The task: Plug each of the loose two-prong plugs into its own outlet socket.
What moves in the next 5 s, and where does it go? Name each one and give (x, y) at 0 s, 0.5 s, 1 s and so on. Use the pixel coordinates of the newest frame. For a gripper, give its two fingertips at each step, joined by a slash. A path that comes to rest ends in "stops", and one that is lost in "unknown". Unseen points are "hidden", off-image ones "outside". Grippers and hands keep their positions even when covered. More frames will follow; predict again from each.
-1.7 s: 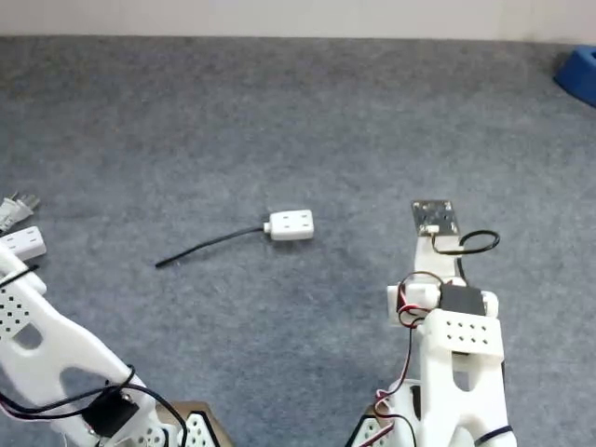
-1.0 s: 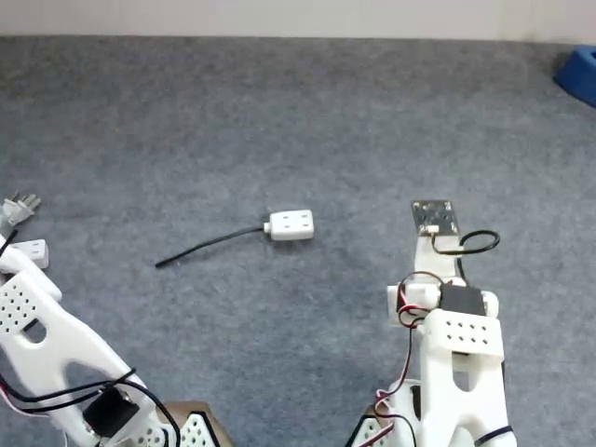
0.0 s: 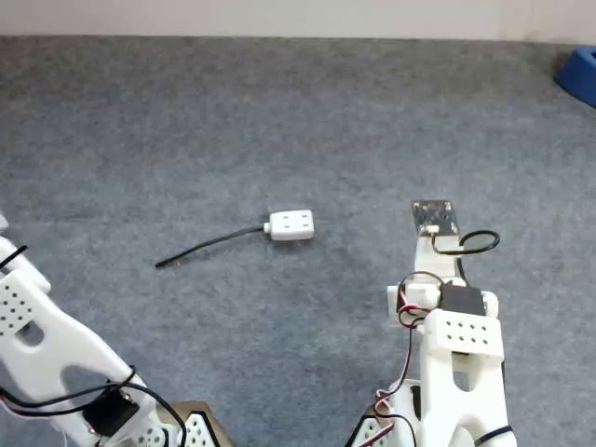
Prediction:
white socket with black cord: (0, 233) (0, 234) (0, 236) (8, 232) (16, 228) (25, 228) (32, 231) stops

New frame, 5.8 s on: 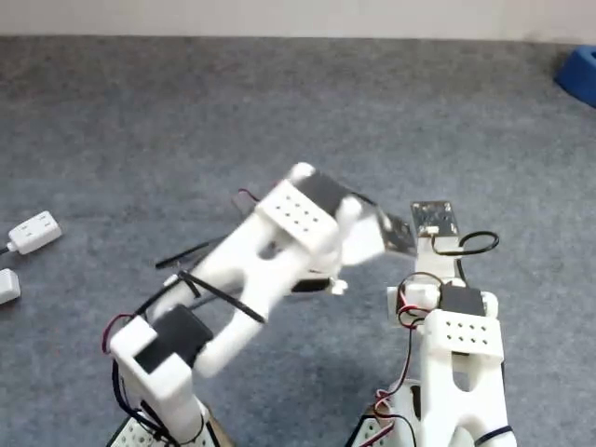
left gripper: (291, 251)/(296, 270) (320, 259)/(324, 279) (271, 242)/(287, 257) (178, 222)/(206, 229) (22, 220)/(49, 223) (0, 245)/(21, 251) (1, 258)/(24, 260) (2, 265)/(26, 266) stops
right gripper: (421, 307)/(438, 307) (435, 311)/(452, 313) (423, 313)/(440, 311) (399, 314)/(416, 305) (357, 314)/(373, 296) (341, 312)/(353, 288) (341, 319)/(347, 292) (340, 323)/(343, 296) (339, 323)/(342, 299) (339, 323)/(342, 301) (341, 326)/(344, 307)

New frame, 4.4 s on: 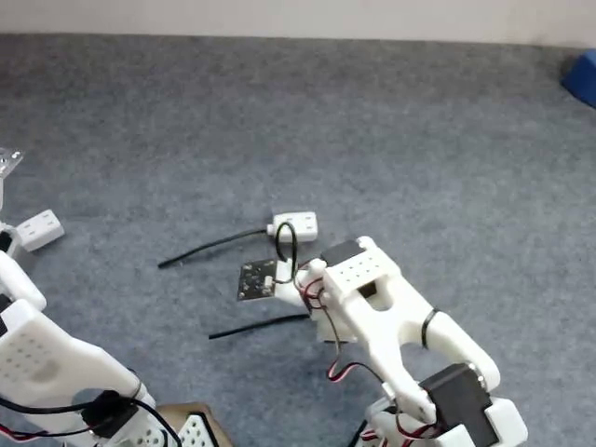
white two-prong plug: (346, 309) (347, 315) (348, 319) (346, 303) (354, 225) (354, 206) (352, 200) (329, 206) (298, 218) (284, 226) (268, 238)
left gripper: (2, 268)/(26, 269) (2, 268)/(26, 269) (2, 268)/(26, 269) (5, 267)/(31, 269) (37, 250)/(71, 259) (107, 206)/(138, 216) (188, 171)/(221, 184) (225, 181)/(263, 199) (225, 194)/(260, 210) (216, 195)/(251, 209) (213, 199)/(244, 213)
right gripper: (339, 322)/(342, 300) (341, 325)/(343, 305) (342, 327)/(344, 309) (340, 310)/(345, 294) (345, 223)/(363, 218) (346, 198)/(365, 201) (345, 191)/(364, 197) (321, 197)/(340, 202) (290, 209)/(309, 215) (277, 217)/(295, 223) (261, 230)/(280, 235)

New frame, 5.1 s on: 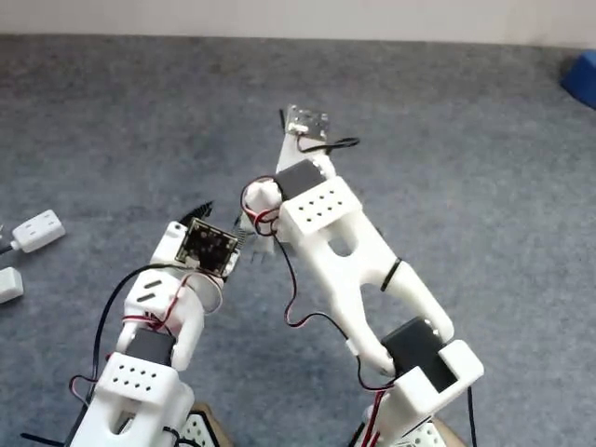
white two-prong plug: (264, 242) (269, 236) (275, 229) (280, 226) (287, 225) (293, 223) (290, 222) (291, 221) (305, 216) (319, 211) (320, 212)
left gripper: (213, 201)/(242, 215) (217, 203)/(248, 217) (221, 205)/(254, 219) (227, 206)/(261, 221) (238, 210)/(273, 228) (243, 217)/(279, 235) (236, 216)/(272, 231) (227, 215)/(263, 226) (211, 213)/(246, 222) (195, 211)/(230, 218) (192, 210)/(226, 217)
right gripper: (256, 234)/(275, 238) (262, 228)/(280, 232) (268, 222)/(286, 226) (273, 218)/(291, 223) (280, 218)/(298, 223) (285, 216)/(304, 221) (282, 215)/(302, 220) (283, 213)/(304, 218) (297, 209)/(317, 212) (311, 205)/(331, 207) (312, 207)/(331, 208)

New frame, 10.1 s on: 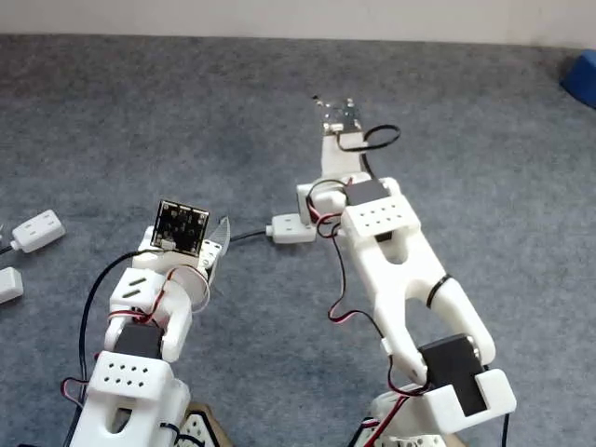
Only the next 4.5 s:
white two-prong plug: (312, 210) (312, 213) (308, 208) (305, 215) (303, 218) (301, 221) (298, 220) (295, 218) (290, 215) (288, 213)
left gripper: (192, 210)/(226, 217) (192, 210)/(226, 217) (192, 210)/(226, 217) (182, 209)/(217, 214) stops
right gripper: (304, 206)/(323, 207) (304, 209)/(323, 209) (300, 203)/(319, 203) (296, 210)/(315, 209) (294, 214)/(314, 213) (292, 217)/(314, 215) (288, 218)/(319, 212) (285, 218)/(322, 209) stops

